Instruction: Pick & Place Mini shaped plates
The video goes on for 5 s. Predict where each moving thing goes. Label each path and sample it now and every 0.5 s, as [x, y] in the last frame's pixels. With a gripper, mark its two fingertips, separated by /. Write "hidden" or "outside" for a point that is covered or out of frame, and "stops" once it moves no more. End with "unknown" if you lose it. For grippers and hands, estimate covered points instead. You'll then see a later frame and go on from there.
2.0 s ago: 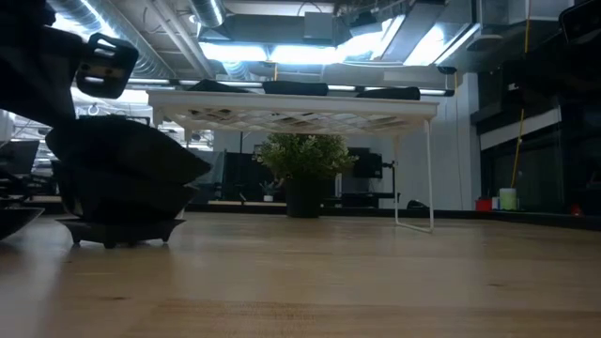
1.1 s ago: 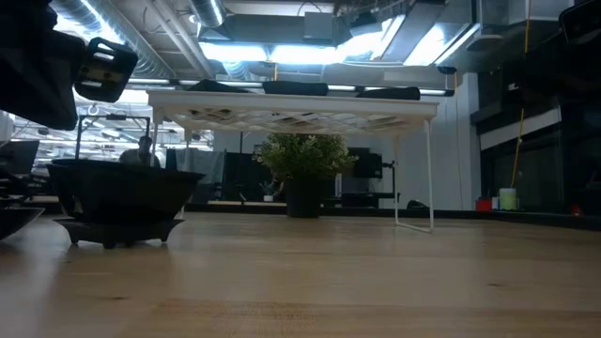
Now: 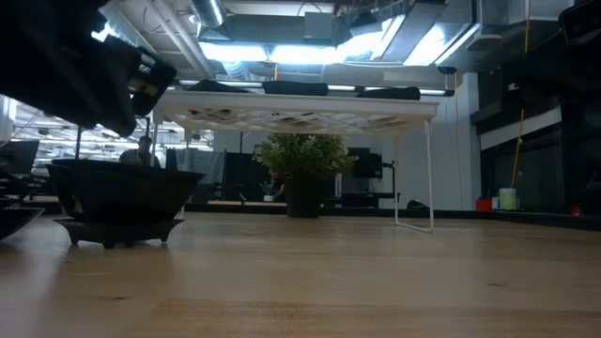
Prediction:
black leaf-shaped mini plate: [125, 181] [125, 181] [127, 185] [131, 181] [158, 138] [220, 72] [292, 35] [331, 29] [338, 46] [341, 55] [359, 50]
black deep angular mini plate: [125, 193] [125, 193] [128, 194] [132, 194] stops
black footed square mini plate: [118, 231] [118, 231] [123, 230] [127, 230] [132, 231] stops
robot's left gripper: [132, 133]/[104, 128] [120, 167]/[97, 166] [106, 173]/[102, 173] [110, 164]/[109, 164] [139, 112]/[139, 112] [201, 44]/[201, 44] outside [318, 19]/[318, 19] [321, 44]/[321, 44] [320, 59]/[320, 59] [335, 41]/[335, 41]

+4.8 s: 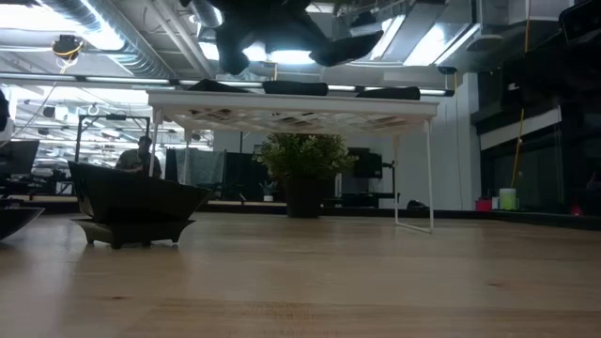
black leaf-shaped mini plate: [347, 50] [377, 50] [382, 63] [386, 76] [391, 89] [390, 91] stops
robot's left gripper: [329, 46]/[329, 46] [359, 47]/[359, 48] [370, 71]/[370, 71] [367, 87]/[366, 88] [371, 80]/[367, 84] [372, 76]/[364, 84] [371, 56]/[361, 64] [366, 23]/[358, 27] outside outside outside

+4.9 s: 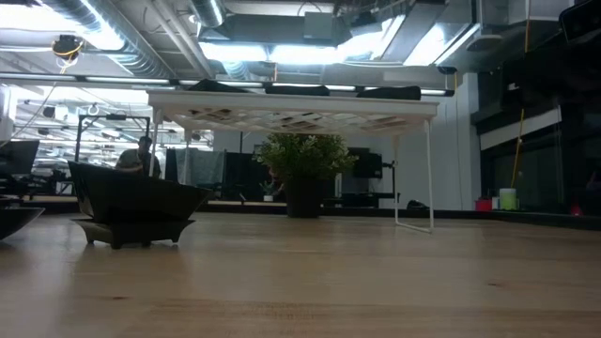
black deep angular mini plate: [137, 194] [137, 194] [137, 194] [137, 194] [140, 192] [149, 185] [181, 135] [220, 75] [259, 15] hidden [299, 11]
robot's left gripper: outside [118, 9]/outside [95, 101]/[49, 96] [107, 170]/[62, 179] [105, 186]/[68, 196] [88, 185]/[87, 186] [115, 142]/[114, 142] [147, 61]/[146, 61] outside outside outside

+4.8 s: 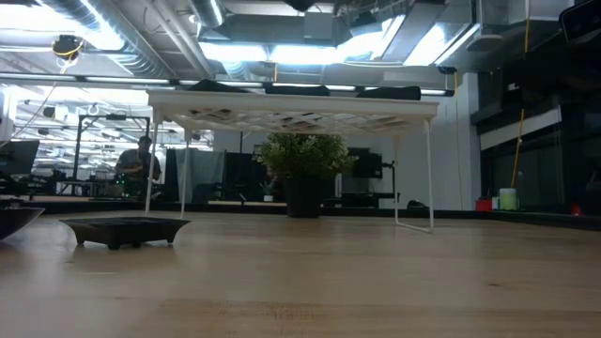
black deep angular mini plate: [300, 1] [298, 25] [297, 47] [299, 67] [299, 79] [298, 90] stops
robot's left gripper: outside [299, 13]/[299, 13] [294, 36]/[294, 36] [298, 61]/[298, 61] [297, 71]/[297, 71] [297, 71]/[297, 72] [294, 52]/[292, 53] [242, 14]/[227, 9] [148, 56]/[125, 51] [129, 151]/[105, 153] [114, 199]/[88, 204]

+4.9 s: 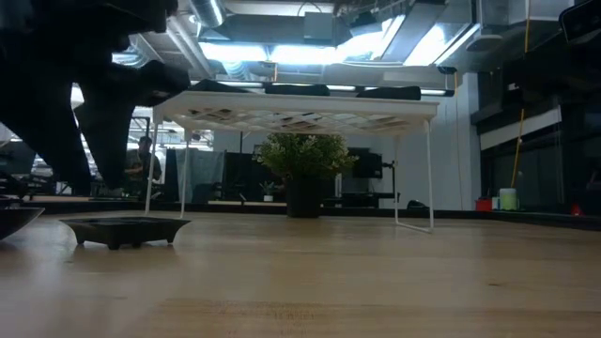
black footed square mini plate: [125, 231] [135, 230] [137, 230] [145, 222] [159, 160] [184, 61] [213, 8] [221, 23] [218, 47] [215, 69] [213, 81]
robot's left gripper: [119, 190]/[95, 195] [110, 247]/[82, 257] [127, 232]/[116, 236] [126, 226]/[126, 226] [139, 156]/[138, 156] [167, 22]/[167, 22] outside outside [211, 41]/[211, 41] [204, 53]/[204, 53] [198, 77]/[198, 77]

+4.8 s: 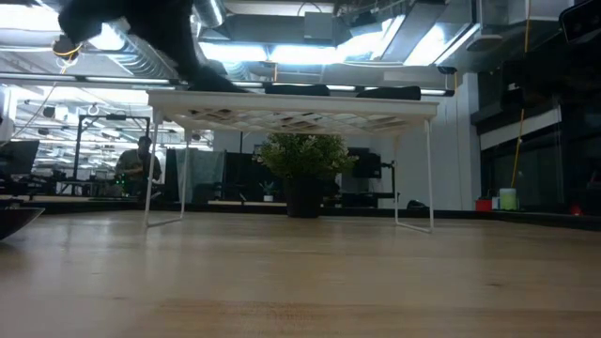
robot's left gripper: [197, 70]/[197, 70] [201, 77]/[201, 77] [209, 75]/[204, 79] [204, 71]/[193, 77] [164, 59]/[148, 55] [87, 44]/[59, 30] outside [4, 147]/outside outside outside outside

